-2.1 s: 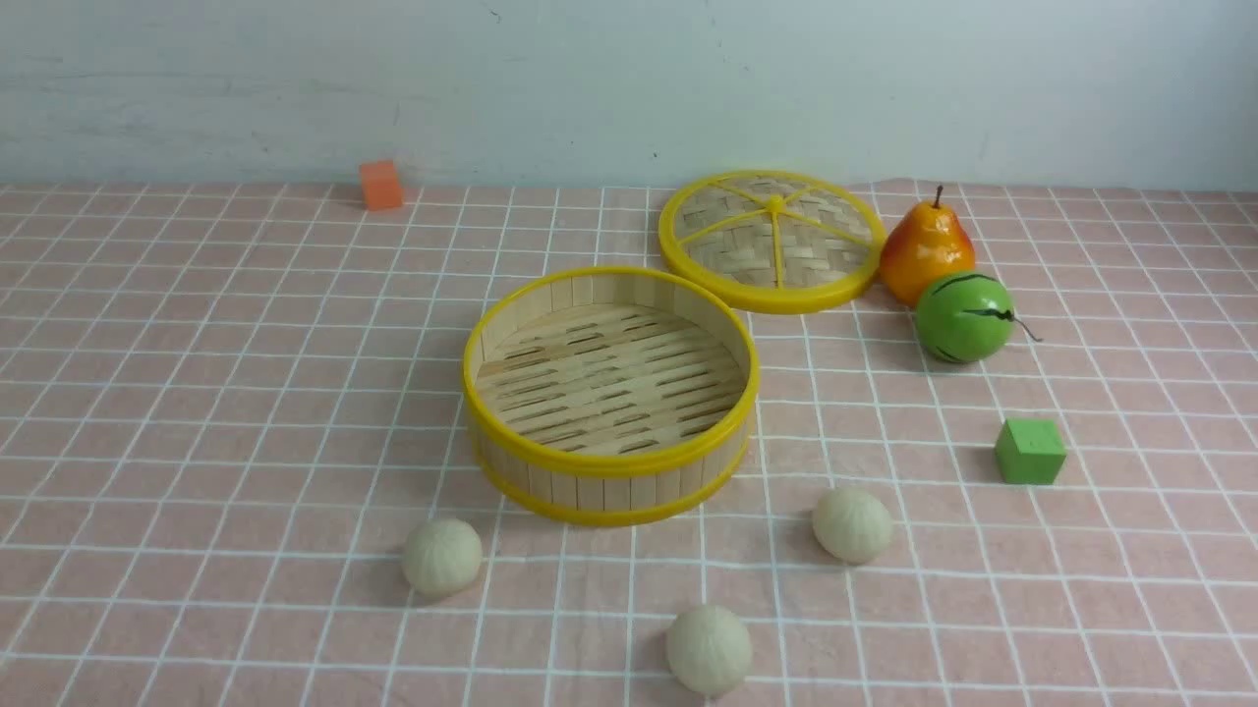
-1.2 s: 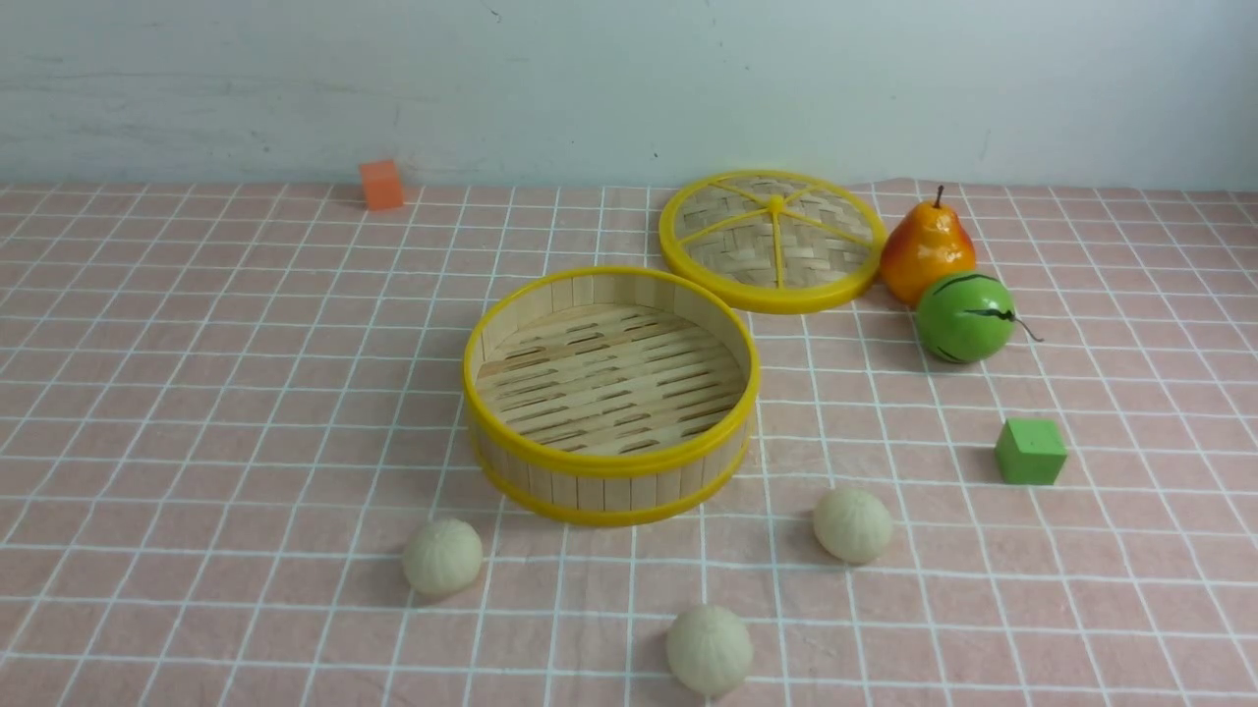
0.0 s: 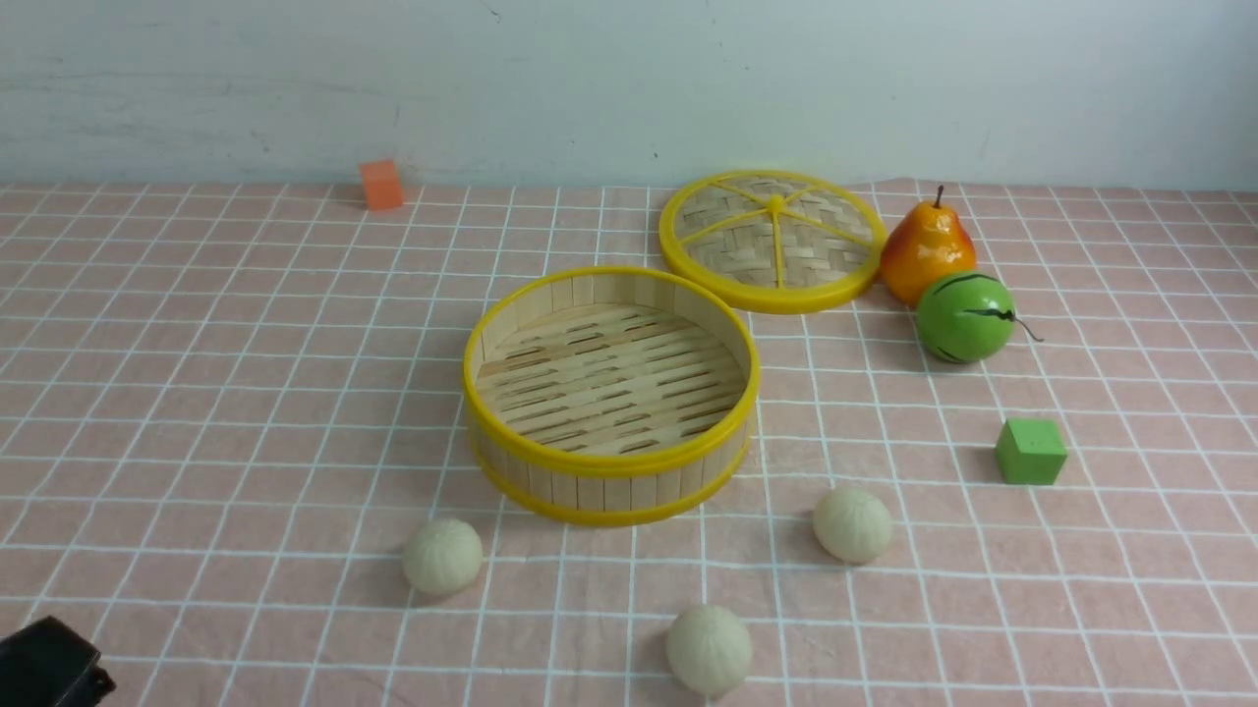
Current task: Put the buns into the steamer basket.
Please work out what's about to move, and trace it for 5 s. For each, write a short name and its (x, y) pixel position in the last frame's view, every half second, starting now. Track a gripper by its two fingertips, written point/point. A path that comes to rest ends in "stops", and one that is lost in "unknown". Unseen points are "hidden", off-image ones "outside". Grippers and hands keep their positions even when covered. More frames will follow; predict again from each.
white bun: (442, 556) (442, 556) (442, 556) (442, 557) (452, 518) (509, 359) (549, 398) stops
robot's left gripper: (69, 677)/(70, 651) outside (263, 510)/(265, 510) (400, 505)/(472, 527) (433, 541)/(461, 549) (528, 302)/(530, 303) (519, 382)/(579, 394) (399, 105)/(497, 114) (34, 298)/(41, 298) (18, 593)/(18, 593) (128, 527)/(128, 527)

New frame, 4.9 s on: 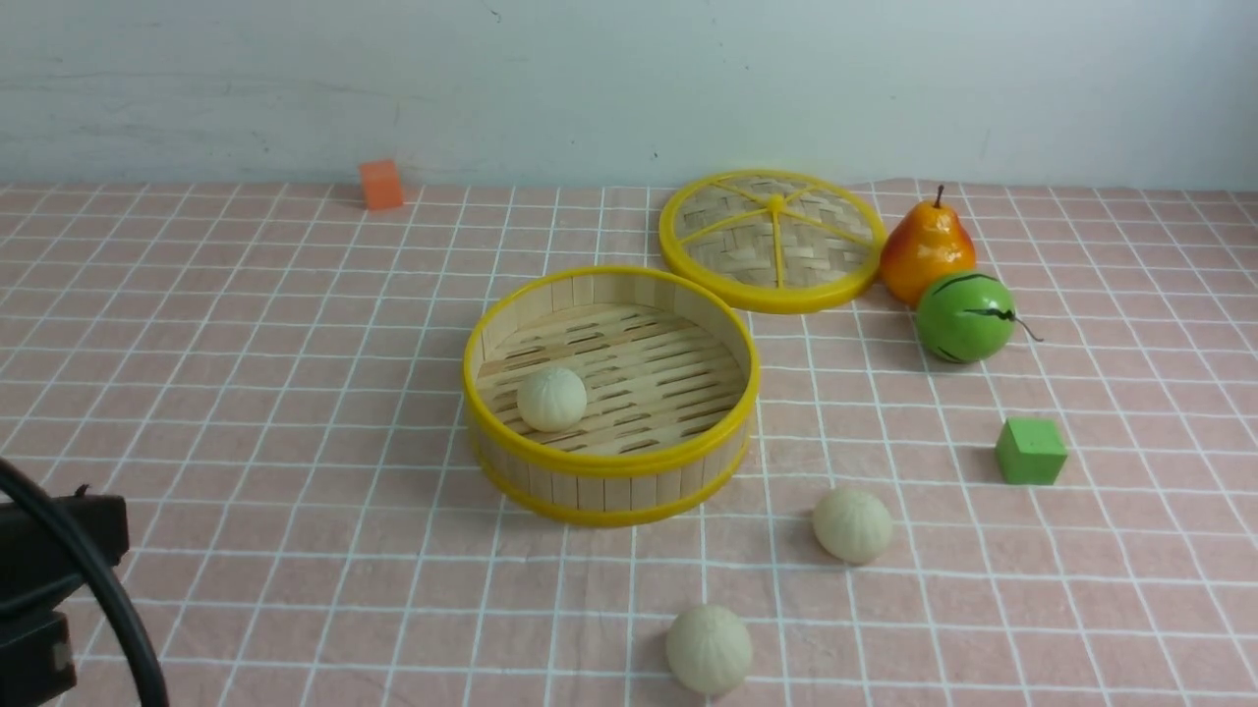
white bun: (708, 648) (708, 648) (708, 648) (708, 648) (700, 599) (691, 538) (671, 482) (635, 436) (627, 421) stops
robot's left gripper: (107, 525)/(107, 525) (143, 547)/(143, 547) (135, 565)/(135, 565) (124, 575)/(124, 575) (123, 575)/(125, 575) (115, 572)/(119, 572) (114, 571)/(120, 572) (110, 580)/(119, 582) (106, 591)/(117, 592) (106, 590)/(117, 592) (108, 579)/(120, 580)
robot's right gripper: outside outside (1142, 509)/(1143, 509) (842, 551)/(850, 539) (686, 645)/(741, 581) (683, 648)/(707, 619) (631, 385)/(636, 380) (613, 423)/(666, 385) (663, 312)/(731, 262) (838, 450)/(904, 410) (824, 546)/(883, 516)

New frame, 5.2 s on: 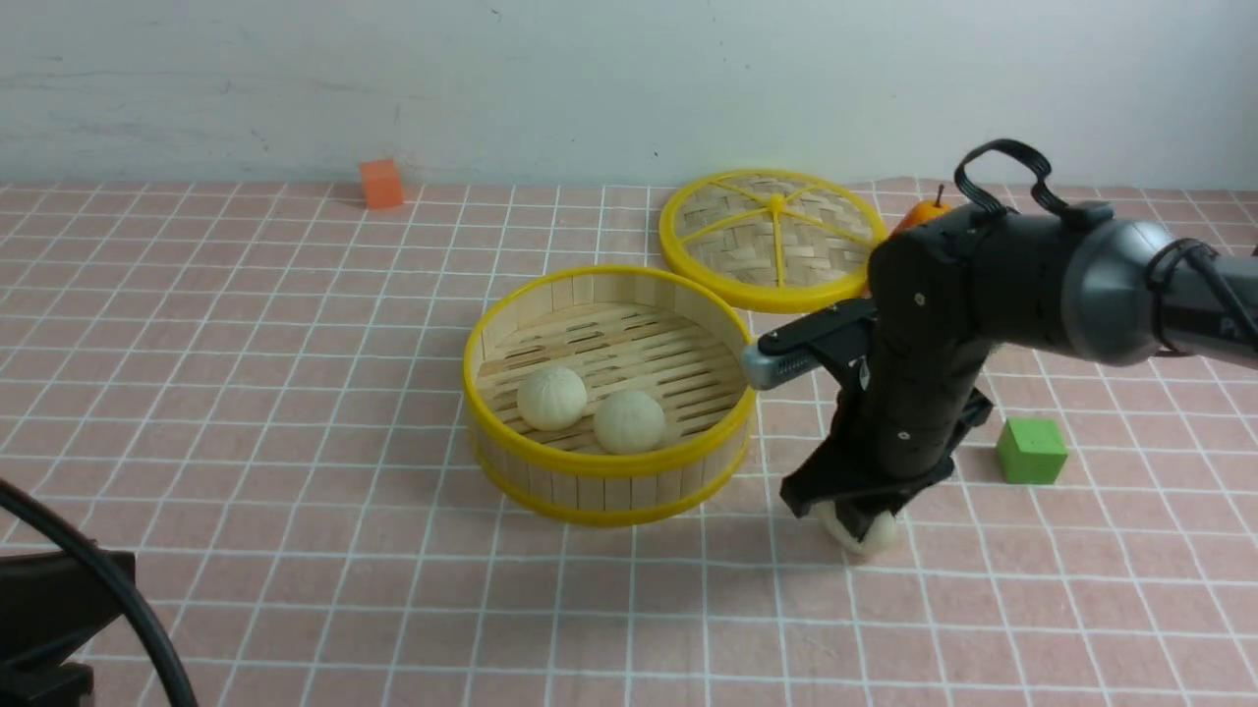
white bun: (859, 518) (720, 341) (675, 358) (669, 373) stops
robot's right gripper: (841, 528)/(872, 511) (697, 279)/(702, 276) (649, 390)/(697, 366) (724, 213)/(773, 190) (987, 127)/(987, 127) (1228, 390)/(1229, 389) outside outside outside outside outside

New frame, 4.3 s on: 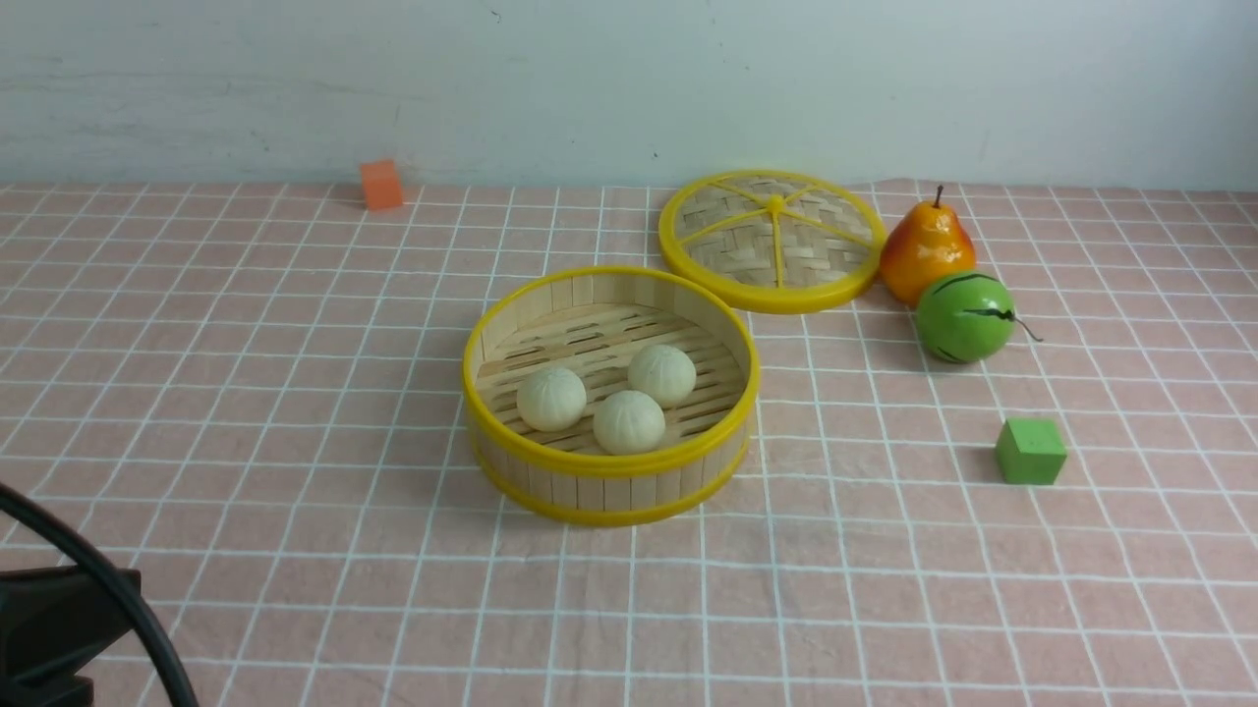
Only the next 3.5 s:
robot's left gripper: (100, 593)/(126, 598) (98, 594)/(127, 599) (98, 596)/(129, 601) (21, 681)/(50, 673) outside outside stops

